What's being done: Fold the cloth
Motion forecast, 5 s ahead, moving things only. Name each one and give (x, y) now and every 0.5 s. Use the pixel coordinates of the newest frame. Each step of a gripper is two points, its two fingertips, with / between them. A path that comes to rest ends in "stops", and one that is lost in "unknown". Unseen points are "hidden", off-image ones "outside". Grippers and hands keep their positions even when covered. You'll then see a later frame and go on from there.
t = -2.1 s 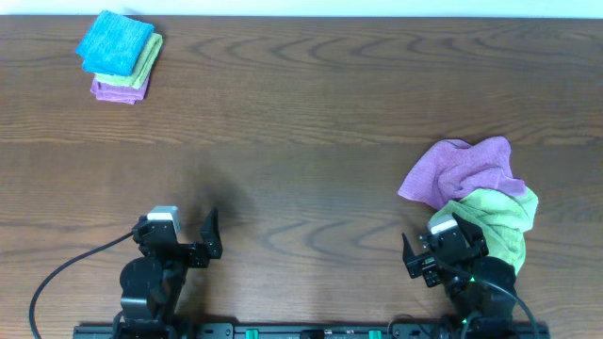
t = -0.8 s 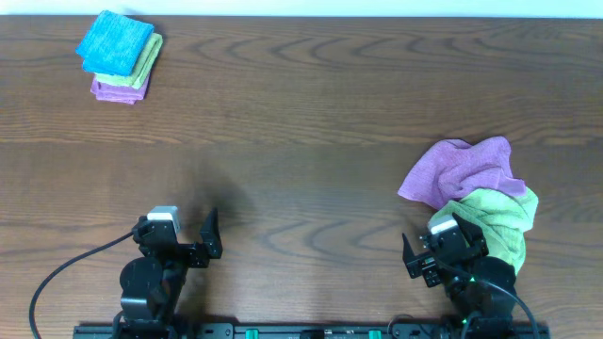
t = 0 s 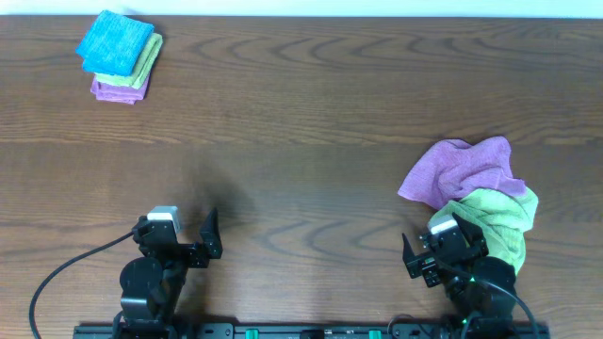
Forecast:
purple cloth with white tag: (461, 173) (461, 173) (461, 173) (461, 173) (461, 173) (461, 173) (460, 170) (403, 126) (324, 115) (298, 187) (304, 208)
robot's right gripper: (405, 235)/(451, 216) (400, 217)/(448, 201) (453, 183)/(502, 197) (455, 173)/(499, 194) (435, 155)/(474, 172) (469, 149)/(508, 171) (485, 158)/(485, 158) (479, 60)/(479, 60) (303, 73)/(303, 73) (345, 108)/(384, 114) (288, 170)/(288, 170)

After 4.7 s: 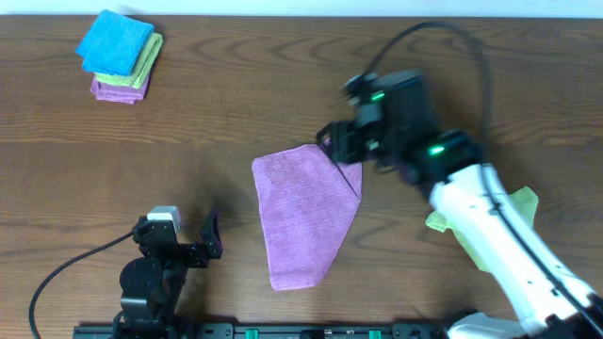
purple cloth with white tag: (304, 208) (304, 208) (304, 208) (303, 207) (303, 207) (303, 207) (303, 207) (303, 207) (303, 202) (302, 175) (301, 148)
robot's right gripper: (317, 139)/(339, 134) (290, 169)/(290, 169) (291, 166)/(291, 166) (269, 139)/(269, 139) (277, 144)/(277, 144) (336, 146)/(345, 144) (327, 175)/(360, 164) (342, 163)/(368, 155) (351, 165)/(351, 165) (375, 76)/(375, 76) (226, 178)/(262, 142)

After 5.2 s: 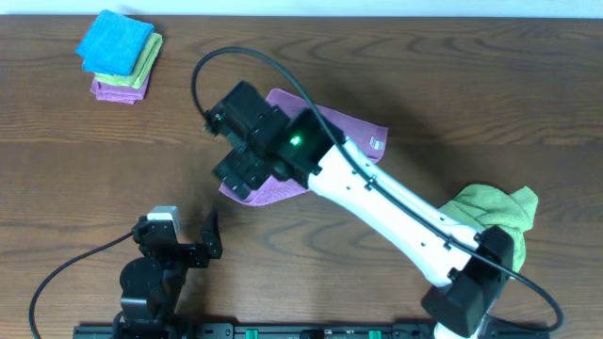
robot's right gripper: (231, 173)/(266, 137) (294, 161)/(321, 141) (289, 148)/(305, 123) (299, 149)/(304, 141) (316, 149)/(316, 149) (309, 198)/(315, 194) (297, 219)/(307, 212) (293, 198)/(293, 198) (333, 144)/(333, 144) (336, 164)/(336, 164) (346, 188)/(346, 188)

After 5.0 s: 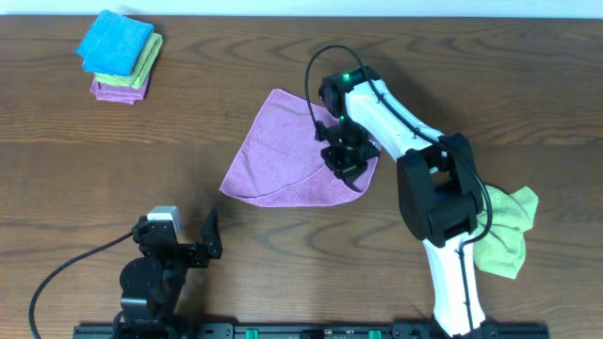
purple cloth with white tag: (303, 156) (303, 160) (303, 164) (302, 165) (302, 165) (302, 165) (302, 165) (302, 165) (306, 162) (317, 157) (322, 154)
robot's right gripper: (346, 188)/(346, 188) (331, 215)/(331, 215) (329, 243)/(329, 243) (330, 245)/(330, 245) (317, 224)/(317, 224) (329, 167)/(329, 167) (357, 137)/(357, 137) (373, 151)/(373, 151) (376, 145)/(376, 145) (392, 120)/(392, 120) (394, 101)/(394, 101)

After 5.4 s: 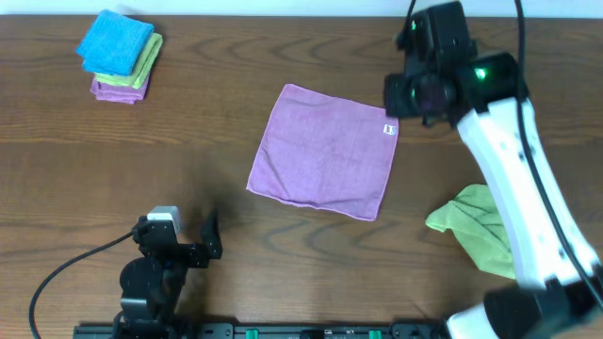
robot's left gripper: (169, 210)/(214, 210) (195, 214)/(232, 215) (216, 221)/(243, 220) (217, 214)/(243, 207) (220, 168)/(256, 165) (232, 178)/(265, 182) (245, 184)/(267, 188) (245, 186)/(261, 189) (255, 193)/(255, 193) (260, 202)/(260, 202) (260, 207)/(260, 207)
robot's right gripper: (386, 107)/(399, 106) (360, 173)/(386, 169) (359, 176)/(387, 171) (377, 117)/(403, 113) (409, 124)/(426, 125) (384, 170)/(394, 173) (383, 169)/(391, 172) (384, 170)/(390, 172) (383, 202)/(395, 208) (373, 221)/(384, 230) (378, 227)/(378, 227)

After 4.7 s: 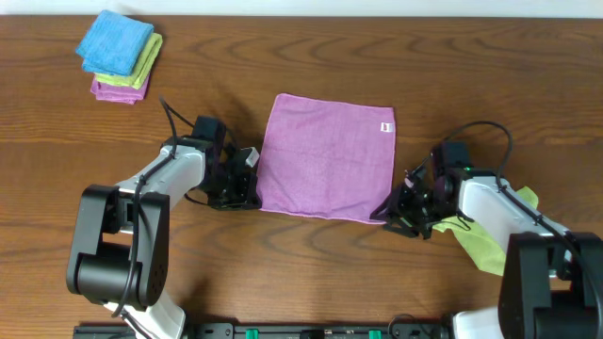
purple cloth with white tag: (327, 160) (328, 167) (338, 154) (340, 137) (338, 134) stops
robot's left gripper: (260, 206)/(260, 206) (259, 212)/(260, 212) (279, 188)/(280, 188) (282, 136)/(283, 136) (277, 101)/(278, 101) (273, 121)/(274, 120) (270, 121)/(271, 120) (280, 130)/(281, 130) (255, 108)/(280, 102) (278, 110)/(279, 110) (285, 115)/(286, 115)
robot's right gripper: (373, 217)/(382, 226) (381, 231)/(381, 231) (400, 194)/(400, 194) (401, 144)/(401, 144) (392, 118)/(392, 118) (384, 127)/(384, 127) (390, 135)/(390, 135) (397, 134)/(397, 134) (398, 104)/(406, 113) (401, 113)/(401, 113) (404, 113)/(404, 113)

